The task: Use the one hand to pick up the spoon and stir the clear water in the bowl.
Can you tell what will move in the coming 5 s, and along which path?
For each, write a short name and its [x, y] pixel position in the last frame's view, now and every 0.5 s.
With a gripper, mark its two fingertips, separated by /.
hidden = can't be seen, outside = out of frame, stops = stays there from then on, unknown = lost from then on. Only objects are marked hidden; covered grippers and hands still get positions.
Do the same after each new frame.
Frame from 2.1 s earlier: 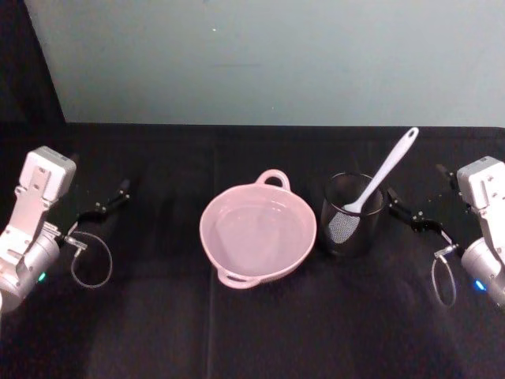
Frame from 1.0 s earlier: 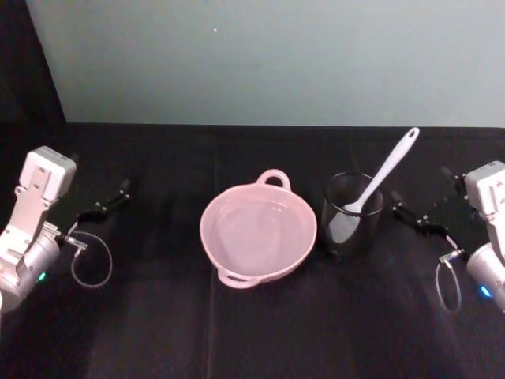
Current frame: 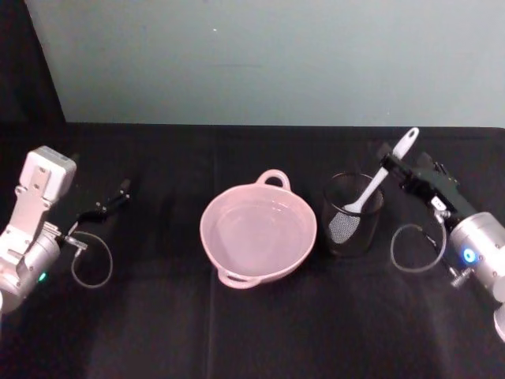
white silicone spatula: [370, 190] [370, 190] [370, 190] [370, 190] [368, 189] [374, 168] [377, 146] [372, 134] [367, 125] [361, 115] [298, 139]
robot's right gripper: [381, 149]/[418, 156] [394, 136]/[418, 153] [391, 141]/[413, 159] [392, 140]/[408, 150] [398, 140]/[403, 142] [400, 124]/[404, 125] [396, 90]/[401, 89] [386, 78]/[392, 76] [387, 78]/[393, 76] [367, 56]/[373, 53] [285, 90]/[291, 86]

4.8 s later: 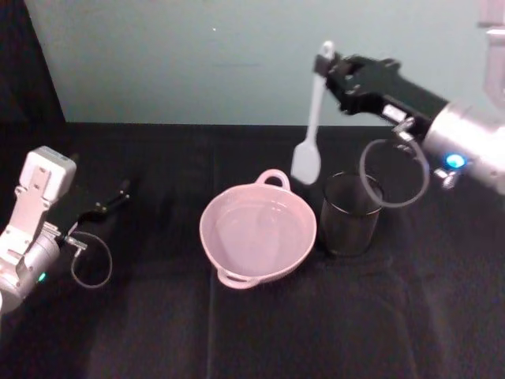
white silicone spatula: [312, 120] [275, 168] [247, 197] [241, 179] [271, 170] [279, 183] [253, 196] [238, 185] [259, 179] [268, 184] [243, 194]
robot's right gripper: [314, 66]/[320, 63] [264, 124]/[268, 120] [242, 159]/[247, 154] [232, 133]/[237, 129] [268, 118]/[273, 115] [278, 141]/[283, 137] [243, 157]/[248, 153] [221, 144]/[226, 140] [258, 125]/[263, 121] [267, 141]/[271, 137] [230, 155]/[234, 151]

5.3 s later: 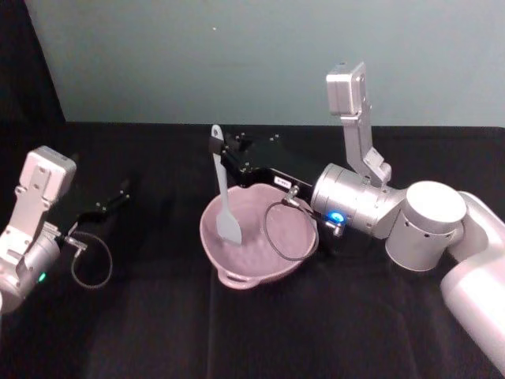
white silicone spatula: [223, 190] [254, 168] [281, 178] [248, 190] [240, 189] [269, 171] [265, 186] [261, 193] [267, 183] [273, 173] [268, 188]
robot's right gripper: [211, 143]/[216, 139] [246, 121]/[251, 117] [271, 133]/[276, 129] [234, 157]/[238, 153] [213, 141]/[218, 137] [260, 121]/[264, 118] [274, 134]/[279, 130] [229, 156]/[234, 152] [215, 137]/[219, 133] [263, 123]/[267, 120] [270, 140]/[275, 137]

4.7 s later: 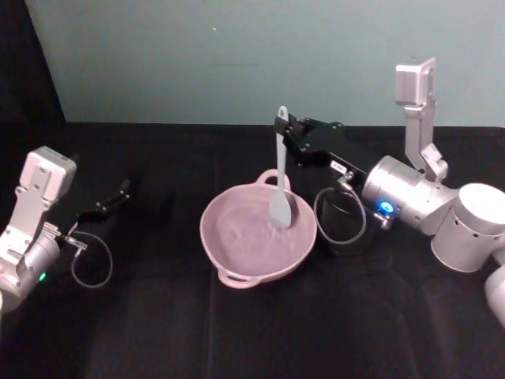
white silicone spatula: [281, 173] [260, 198] [227, 202] [255, 191] [283, 180] [253, 194] [227, 202] [249, 183] [269, 183] [274, 177] [276, 160]
robot's right gripper: [277, 124]/[282, 121] [251, 151]/[256, 148] [211, 153]/[215, 149] [233, 129]/[238, 125] [276, 131]/[281, 128] [240, 156]/[245, 152] [210, 153]/[215, 149] [230, 129]/[235, 126] [268, 131]/[273, 127] [228, 155]/[233, 151] [234, 135]/[239, 131]

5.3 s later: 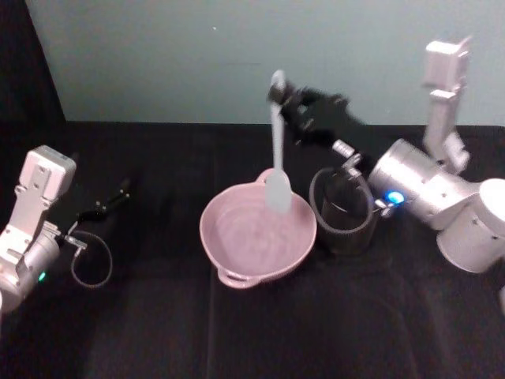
white silicone spatula: [278, 149] [349, 119] [371, 144] [370, 172] [367, 182] [362, 189] [362, 191] [364, 192] stops
robot's right gripper: [280, 87]/[285, 83] [365, 53]/[371, 51] [380, 91]/[386, 90] [388, 115]/[392, 115] [389, 126]/[393, 127] [385, 134]/[389, 135] [383, 135]/[387, 136] [386, 134]/[398, 137] [398, 154]/[426, 159] [421, 200]/[465, 191] [409, 179]/[454, 165]

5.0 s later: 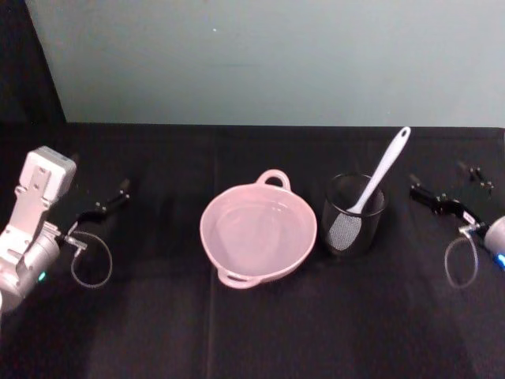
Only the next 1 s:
robot's right gripper: [409, 179]/[454, 165] [396, 186]/[438, 170] [397, 186]/[440, 170]

